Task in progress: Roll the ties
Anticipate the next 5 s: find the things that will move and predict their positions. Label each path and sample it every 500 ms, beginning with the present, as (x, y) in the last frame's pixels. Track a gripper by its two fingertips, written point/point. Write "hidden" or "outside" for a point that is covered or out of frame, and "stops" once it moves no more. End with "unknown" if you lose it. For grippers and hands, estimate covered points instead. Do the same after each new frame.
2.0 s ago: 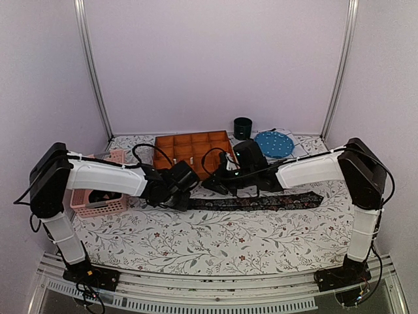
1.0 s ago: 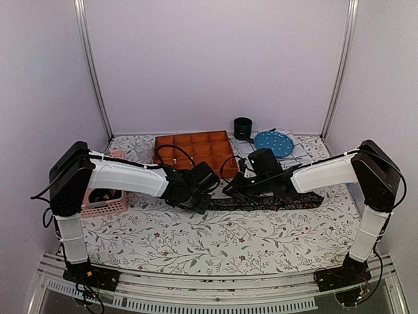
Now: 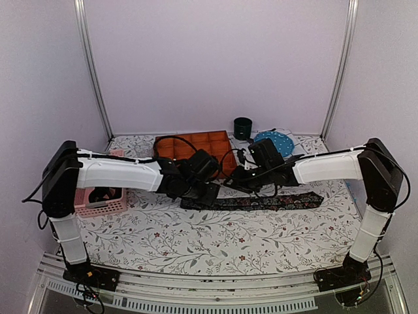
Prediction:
robot's left gripper: (201, 190)/(217, 196) (176, 186)/(195, 190) (149, 189)/(169, 188) (145, 191)/(164, 190) (146, 193)/(165, 191) (147, 193)/(166, 191) (148, 193)/(167, 192) (148, 194)/(167, 193) (151, 191)/(168, 188) (166, 195)/(181, 191) (175, 198)/(187, 194)
robot's right gripper: (224, 184)/(231, 186) (207, 179)/(223, 174) (189, 197)/(202, 183) (187, 204)/(198, 188) (187, 210)/(197, 196) (191, 207)/(194, 200) (187, 212)/(195, 197) (186, 210)/(196, 195) (190, 176)/(198, 173) (194, 181)/(197, 182) (197, 194)/(198, 194)

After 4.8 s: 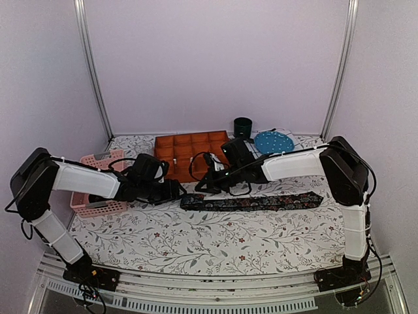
robot's left gripper: (173, 197)/(186, 193) (178, 201)/(188, 198) (179, 202)/(189, 199) (182, 200)/(192, 196) (183, 205)/(192, 201) (189, 203)/(191, 202) (186, 203)/(187, 202) (180, 203)/(181, 202) stops
robot's right gripper: (196, 189)/(196, 189) (200, 201)/(200, 201) (201, 206)/(202, 206) (202, 206)/(202, 207) (202, 206)/(203, 206) (203, 206)/(203, 206) (200, 204)/(203, 205) (198, 193)/(200, 194) (195, 189)/(195, 190) (196, 201)/(197, 201) (194, 202)/(194, 202)

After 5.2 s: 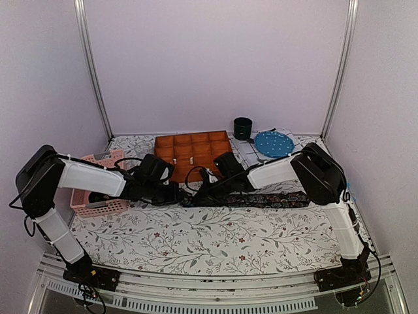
dark floral tie: (245, 200) (246, 200) (246, 200) (246, 198) (246, 198) (248, 198) (250, 198) stops
robot's left gripper: (182, 199)/(183, 199) (189, 197)/(191, 197) (182, 196)/(184, 196) (180, 191)/(181, 191) (184, 191)/(185, 192) (191, 194)/(194, 195) (195, 193)/(206, 198) (202, 193)/(216, 200) (203, 190)/(220, 198) (189, 177)/(208, 182) (171, 185)/(175, 185)
robot's right gripper: (193, 202)/(193, 202) (192, 202)/(192, 202) (195, 199)/(197, 200) (203, 187)/(205, 188) (220, 178)/(223, 180) (230, 190)/(232, 191) (234, 192)/(236, 194) (237, 192)/(239, 194) (236, 191)/(241, 193) (220, 174)/(224, 177) (203, 180)/(205, 181)

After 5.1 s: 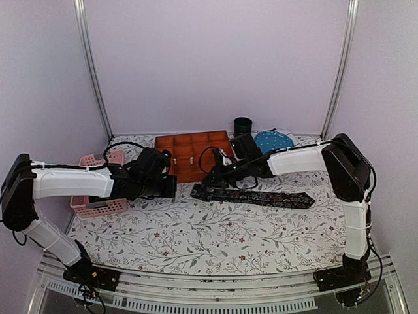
robot's left gripper: (174, 187)/(175, 187) (177, 191)/(177, 191) (178, 193)/(178, 193) (178, 193)/(178, 193) (177, 192)/(177, 192) (172, 197)/(172, 197) (171, 199)/(171, 199) (171, 199)/(171, 199) (172, 201)/(172, 201) stops
robot's right gripper: (203, 183)/(205, 184) (209, 188)/(211, 188) (213, 191)/(215, 192) (212, 187)/(217, 189) (203, 178)/(216, 177) (200, 185)/(214, 175) (199, 192)/(212, 181) (202, 199)/(214, 188) (201, 200)/(210, 189) (204, 198)/(208, 192) (200, 202)/(209, 190)

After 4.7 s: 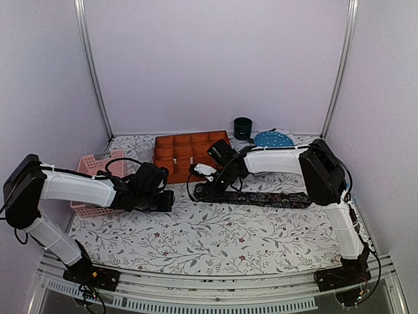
robot's left gripper: (172, 203)/(172, 203) (172, 203)/(172, 203) (172, 201)/(172, 201) (175, 187)/(185, 185) (192, 188)/(199, 185) (194, 186)/(197, 185) (203, 184)/(203, 184) (203, 191)/(203, 191) (203, 191)/(203, 191) (200, 187)/(205, 186) (190, 184)/(199, 182)
robot's right gripper: (203, 198)/(208, 192) (198, 201)/(207, 188) (196, 193)/(208, 183) (208, 156)/(211, 156) (210, 178)/(211, 178) (211, 190)/(211, 190) (211, 193)/(211, 193) (212, 194)/(212, 194) (212, 195)/(212, 195) (209, 188)/(209, 188) (209, 186)/(210, 186)

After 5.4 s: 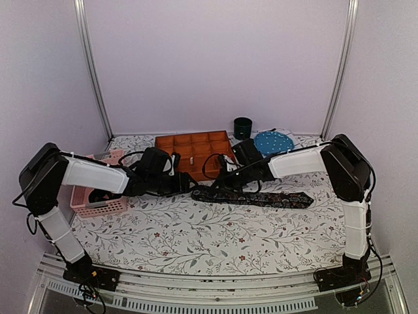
robot's left gripper: (186, 189)/(198, 186) (187, 193)/(200, 190) (188, 195)/(201, 192) (185, 192)/(198, 188) (185, 192)/(198, 188) (184, 192)/(197, 188) (187, 192)/(199, 188) (193, 194)/(205, 190) (198, 191)/(207, 188) (202, 191)/(204, 191) (191, 197)/(193, 196)
robot's right gripper: (211, 189)/(212, 189) (218, 193)/(218, 193) (220, 195)/(221, 195) (220, 182)/(224, 184) (209, 175)/(212, 176) (211, 189)/(212, 189) (215, 196)/(216, 197) (217, 196)/(218, 197) (218, 197)/(218, 197) (218, 197)/(218, 197) (211, 205)/(215, 206)

